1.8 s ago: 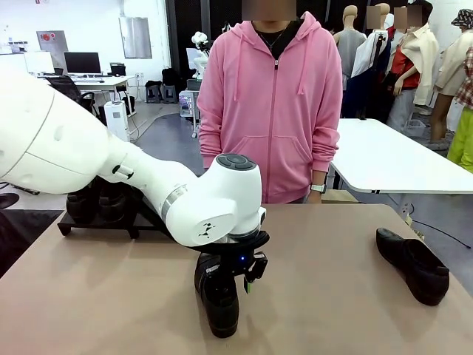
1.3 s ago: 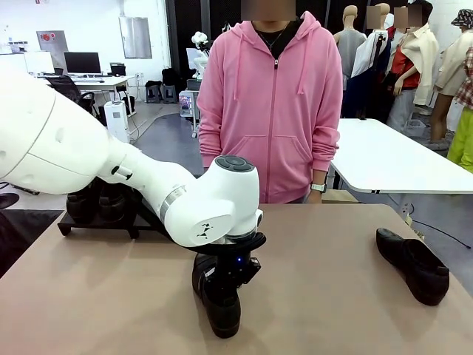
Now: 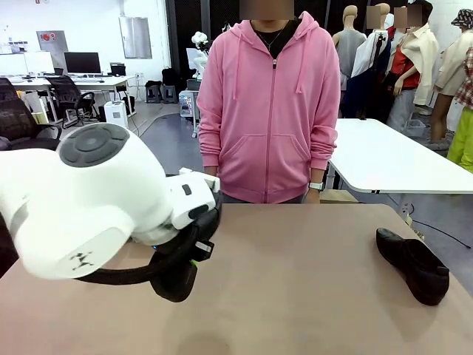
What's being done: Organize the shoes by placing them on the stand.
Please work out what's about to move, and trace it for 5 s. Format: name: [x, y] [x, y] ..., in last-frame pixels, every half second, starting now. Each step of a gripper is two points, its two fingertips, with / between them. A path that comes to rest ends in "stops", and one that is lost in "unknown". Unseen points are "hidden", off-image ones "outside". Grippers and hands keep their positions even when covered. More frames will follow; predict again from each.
black leather shoe: [177, 254] [177, 245] [152, 204] [147, 189] [156, 192] stops
robot's left gripper: [196, 260]/[194, 259] [208, 269]/[206, 268] [152, 195]/[150, 195] [159, 185]/[158, 185] [163, 192]/[161, 192] [169, 188]/[159, 186] [183, 181]/[159, 177] [190, 217]/[156, 216] [69, 191]/[55, 210] [91, 218]/[77, 240] [72, 212]/[59, 235]

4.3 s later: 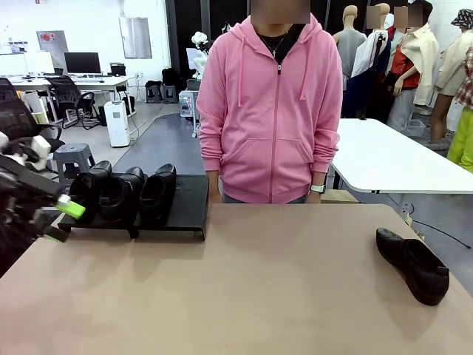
robot's right gripper: outside outside outside outside [452, 219]/[410, 219] [452, 222]/[410, 221] [416, 239]/[381, 239] [409, 249]/[376, 247] [415, 261]/[381, 257] [411, 264]/[385, 261] [403, 265]/[395, 264]

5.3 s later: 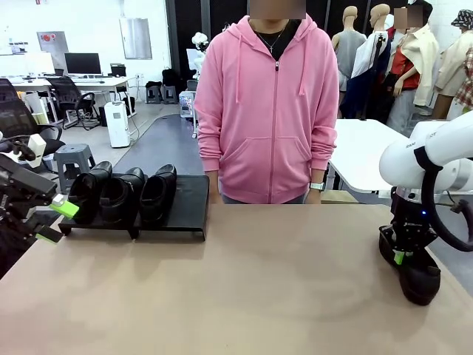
black leather shoe: [411, 265] [426, 241] [435, 226] [428, 224] [256, 224] [236, 258] [236, 263] [231, 285] stops
robot's right gripper: [400, 262]/[398, 262] [411, 241]/[409, 240] [431, 224]/[429, 224] [413, 225]/[411, 224] [254, 219]/[252, 219] [224, 250]/[222, 250] [222, 259]/[221, 259] [217, 282]/[216, 282] [223, 277]/[207, 278] [288, 246]/[249, 243] [400, 258]/[365, 235]

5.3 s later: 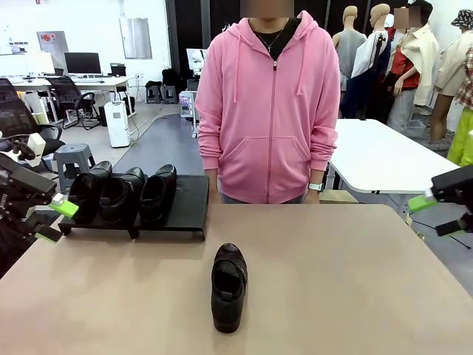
robot's left gripper: [73, 213]/[61, 236] [73, 213]/[61, 236] [73, 213]/[61, 236] [73, 213]/[61, 236] [106, 225]/[82, 246] [238, 265]/[197, 274] [234, 265]/[194, 270] [228, 281]/[191, 282] [225, 282]/[196, 283] [218, 284]/[206, 284] [217, 282]/[215, 282]

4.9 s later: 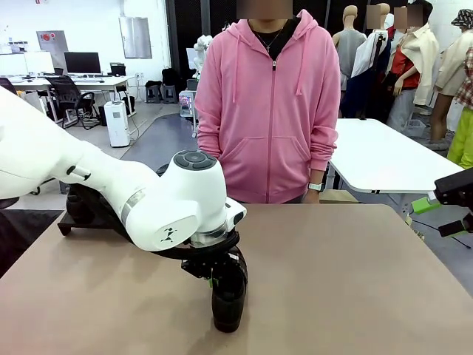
black leather shoe: [229, 287] [214, 253] [199, 219] [189, 196] [188, 188] [186, 180] [186, 186] [188, 196] stops
robot's left gripper: [216, 284]/[214, 284] [212, 242]/[211, 242] [165, 197]/[164, 197] [176, 203]/[175, 203] [181, 185]/[179, 185] [172, 179]/[171, 179] [175, 192]/[174, 192] [181, 192]/[171, 193] [190, 173]/[165, 177] [207, 186]/[174, 191] [97, 183]/[62, 206]

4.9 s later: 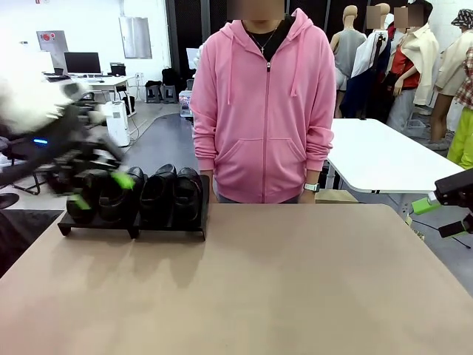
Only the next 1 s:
robot's left gripper: [127, 187]/[92, 204] [43, 190]/[23, 229] [46, 192]/[29, 232]

